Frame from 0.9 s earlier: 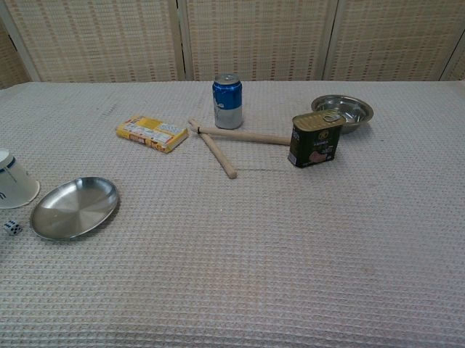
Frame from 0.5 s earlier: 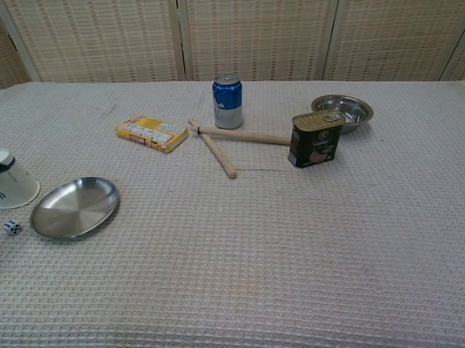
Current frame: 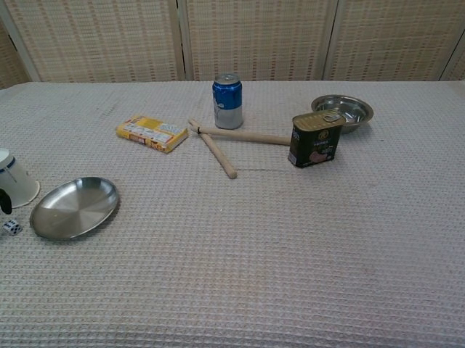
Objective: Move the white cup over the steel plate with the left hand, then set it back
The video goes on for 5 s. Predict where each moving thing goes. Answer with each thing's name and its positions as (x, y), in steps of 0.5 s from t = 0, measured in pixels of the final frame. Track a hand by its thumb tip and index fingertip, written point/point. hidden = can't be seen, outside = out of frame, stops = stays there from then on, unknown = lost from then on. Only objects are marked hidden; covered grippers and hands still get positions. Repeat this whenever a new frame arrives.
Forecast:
white die: (12, 228) (12, 229) (11, 231) (22, 210) (71, 198) (87, 199) (89, 200) (89, 201) (89, 201) (89, 201) hidden
white paper cup: (9, 181) (9, 181) (9, 181) (9, 181) (9, 181) (9, 181) (9, 181) (9, 179) (11, 175) (47, 171) (67, 187)
left robot hand: (0, 236)/(8, 212) (1, 238)/(14, 220) (3, 240)/(15, 224) (17, 218)/(26, 202) (62, 205)/(73, 188) (51, 197)/(74, 175) (16, 171)/(43, 141) (0, 171)/(23, 145) (2, 174)/(18, 152) (34, 171)/(51, 145) (57, 188)/(75, 164)

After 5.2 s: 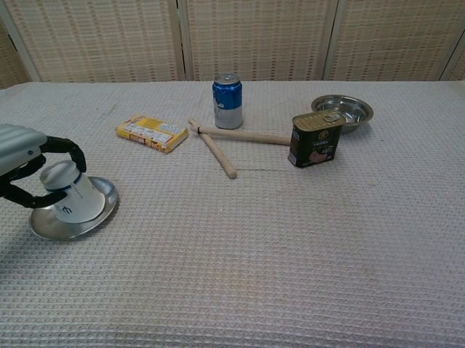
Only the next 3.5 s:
white paper cup: (73, 193) (58, 193) (55, 196) (53, 196) (51, 200) (46, 193) (6, 171) (0, 185)
steel plate: (73, 208) (70, 206) (69, 206) (67, 208) (61, 208) (55, 207) stops
left robot hand: (65, 194)/(83, 170) (50, 194)/(69, 171) (47, 196)/(67, 174) (46, 198)/(67, 176) (44, 201)/(65, 180) (39, 195)/(57, 175) outside outside

